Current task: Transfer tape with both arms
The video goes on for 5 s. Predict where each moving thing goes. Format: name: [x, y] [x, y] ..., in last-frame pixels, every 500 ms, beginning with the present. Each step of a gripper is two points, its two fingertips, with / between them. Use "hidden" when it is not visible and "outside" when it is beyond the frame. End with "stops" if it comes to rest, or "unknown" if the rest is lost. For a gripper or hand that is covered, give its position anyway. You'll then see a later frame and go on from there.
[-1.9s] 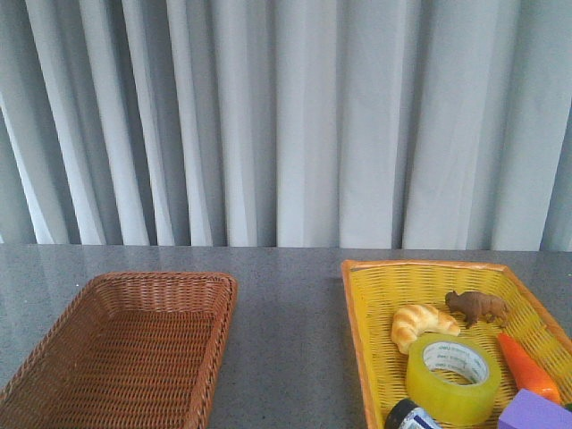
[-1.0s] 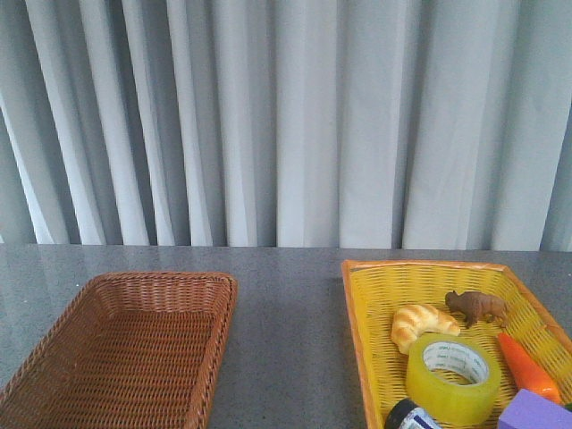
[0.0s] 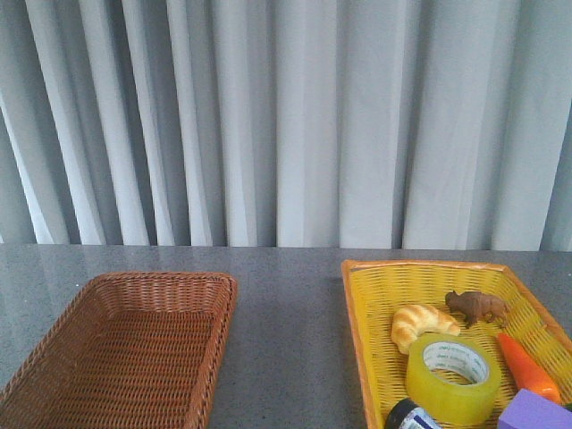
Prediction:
yellow tape roll: [453, 379] [453, 379] [453, 379] [453, 379] [453, 379] [453, 379] [453, 379] [443, 297] [326, 296] [276, 355] [285, 396]
robot's right gripper: outside outside outside outside [516, 266]/[570, 268] [472, 347]/[516, 348] [475, 375]/[504, 375] [481, 323]/[494, 323] [331, 217]/[342, 216] [303, 354]/[313, 350] [301, 366]/[315, 360]

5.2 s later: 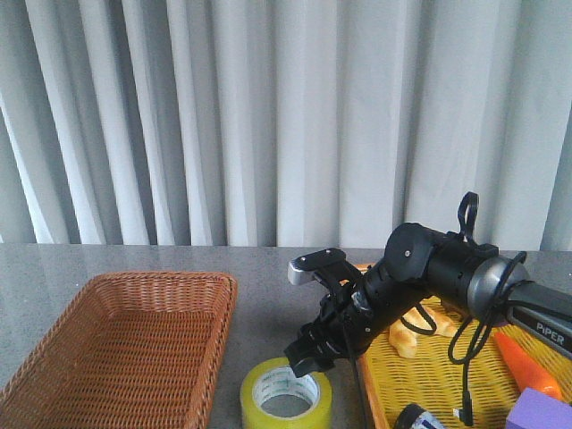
yellow tape roll: [286, 401] [286, 401] [286, 401] [286, 401] [286, 401] [286, 401] [286, 401] [286, 401] [286, 397] [263, 359] [158, 291]
robot's left gripper: outside outside outside outside [72, 265]/[104, 279] [238, 280]/[258, 298] [264, 350]/[279, 371] [267, 373]/[281, 394] [270, 377]/[280, 391] [262, 317]/[271, 327] [115, 255]/[127, 262]
robot's right gripper: [298, 367]/[317, 358] [307, 235]/[328, 227] [461, 171]/[466, 169] outside outside outside stops

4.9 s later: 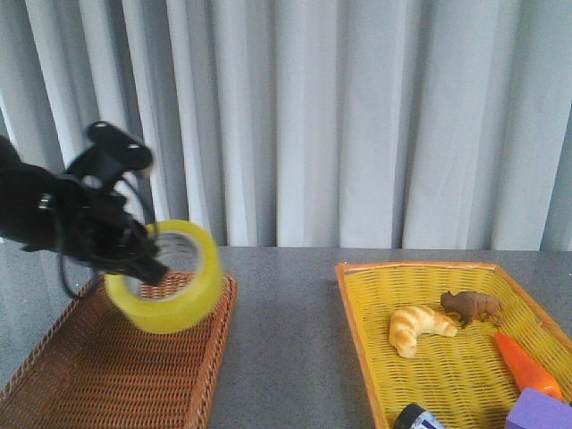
yellow tape roll: [164, 277] [134, 344] [130, 382] [125, 389] stops
robot's left gripper: [135, 247]/[146, 255] [110, 315]/[120, 323] [103, 354]/[114, 361] [96, 355]/[115, 366] [66, 300]/[92, 314] outside/[17, 273] outside outside outside outside outside

